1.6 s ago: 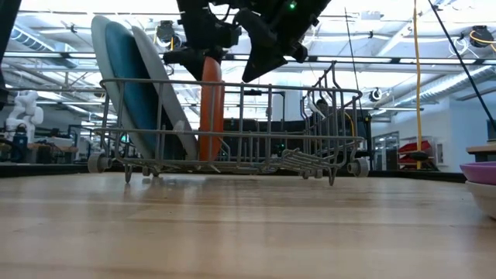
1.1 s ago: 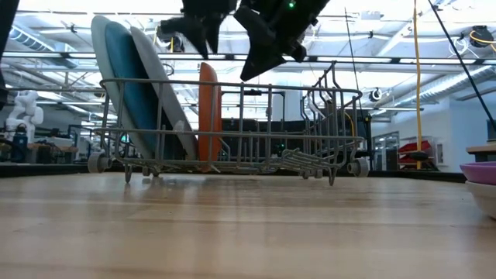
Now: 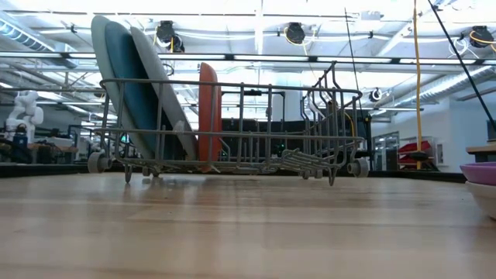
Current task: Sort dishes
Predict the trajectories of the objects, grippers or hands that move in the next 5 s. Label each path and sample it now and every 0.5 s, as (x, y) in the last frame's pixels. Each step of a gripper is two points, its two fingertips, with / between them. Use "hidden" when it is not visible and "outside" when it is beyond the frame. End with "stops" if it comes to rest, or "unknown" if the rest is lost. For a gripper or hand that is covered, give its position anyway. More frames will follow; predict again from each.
purple plate: (492, 175) (492, 175) (492, 175) (492, 175) (492, 175) (493, 174) (491, 154) (464, 90) (371, 14) (313, 2) (276, 8)
robot's right gripper: outside outside outside (491, 94)/(460, 99) outside outside outside (455, 73)/(454, 73) outside outside outside

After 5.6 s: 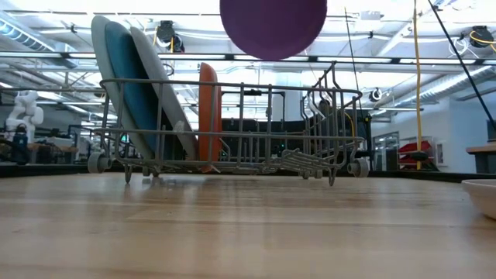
purple plate: (273, 8) (276, 9) (277, 10) (277, 11) (276, 10) (275, 8) (267, 8) (262, 13) (254, 11) (254, 28) (246, 45)
robot's left gripper: outside outside outside outside outside outside outside outside outside (253, 15)/(253, 15) (254, 30)/(253, 30)
robot's right gripper: outside outside outside outside outside outside outside outside outside (285, 14)/(286, 14) (262, 51)/(262, 51)

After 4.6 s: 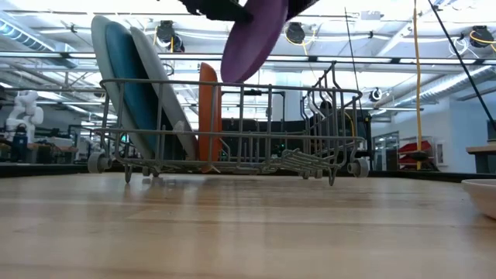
orange plate: (210, 117) (207, 117) (198, 118) (193, 119) stops
purple plate: (255, 33) (243, 48) (240, 66) (242, 77) (250, 77) (255, 81) (246, 95) (245, 95) (239, 99) stops
robot's left gripper: (253, 18)/(253, 18) (254, 31)/(253, 31) (253, 38)/(251, 39) (252, 44)/(251, 45) (259, 44)/(258, 44) (255, 53)/(255, 53) (251, 67)/(251, 67) stops
robot's right gripper: (280, 24)/(280, 24) (259, 50)/(259, 50) (253, 66)/(253, 66) (262, 70)/(262, 70) (284, 31)/(284, 31) (290, 24)/(290, 24) (283, 53)/(283, 53) (266, 74)/(266, 74) (254, 80)/(254, 80) (247, 85)/(247, 85) (254, 83)/(254, 83)

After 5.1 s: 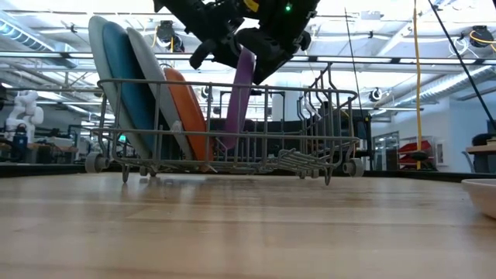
purple plate: (240, 98) (240, 102) (240, 106) (239, 110) (239, 115) (236, 117) (223, 118) (213, 120) stops
beige plate: (492, 198) (492, 198) (492, 198) (492, 198) (492, 198) (492, 198) (492, 198) (492, 198) (492, 198) (492, 198) (488, 179)
gray wire dish rack: (226, 130) (230, 130) (234, 130) (236, 129) (230, 129) stops
robot's left gripper: (252, 66)/(252, 66) (249, 71)/(249, 71) (246, 82)/(246, 82) (245, 82)/(243, 86) (236, 72)/(234, 77) (228, 51)/(226, 55) outside outside outside outside outside
robot's right gripper: (255, 83)/(255, 83) (261, 83)/(261, 83) (260, 83)/(260, 83) (251, 79)/(251, 79) (251, 80)/(251, 80) (248, 82)/(248, 82) (234, 83)/(234, 83) (250, 43)/(250, 43) outside outside outside

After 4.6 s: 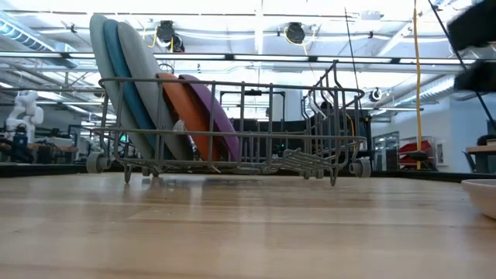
beige plate: (492, 198) (488, 174) (483, 149) (376, 37) (296, 12) (257, 32) (260, 30) (259, 32) (253, 26) (251, 43) (251, 57)
robot's left gripper: outside outside outside outside outside outside outside (237, 19)/(238, 19) (235, 10)/(234, 10) (239, 18)/(238, 20) (247, 31)/(245, 32)
robot's right gripper: outside outside outside outside outside outside outside outside outside outside (297, 36)/(297, 36)

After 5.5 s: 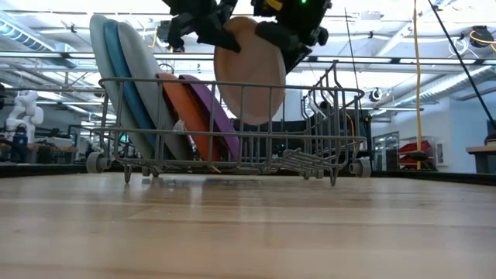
beige plate: (250, 71) (250, 85) (250, 91) (247, 86) (246, 84) (246, 85) (246, 95) (246, 100) (244, 106) (240, 115) (237, 118)
robot's left gripper: (245, 43)/(243, 44) (252, 58)/(248, 62) (244, 62)/(242, 64) (242, 57)/(239, 59) (244, 55)/(241, 57) (250, 51)/(244, 55) (253, 68)/(246, 72) (250, 69)/(244, 74) (249, 69)/(240, 77) (229, 79)/(217, 88) (217, 54)/(207, 65)
robot's right gripper: (275, 82)/(275, 82) (263, 85)/(263, 85) (267, 85)/(267, 85) (259, 88)/(259, 88) (255, 87)/(255, 87) (251, 88)/(251, 88) (251, 106)/(251, 106) stops

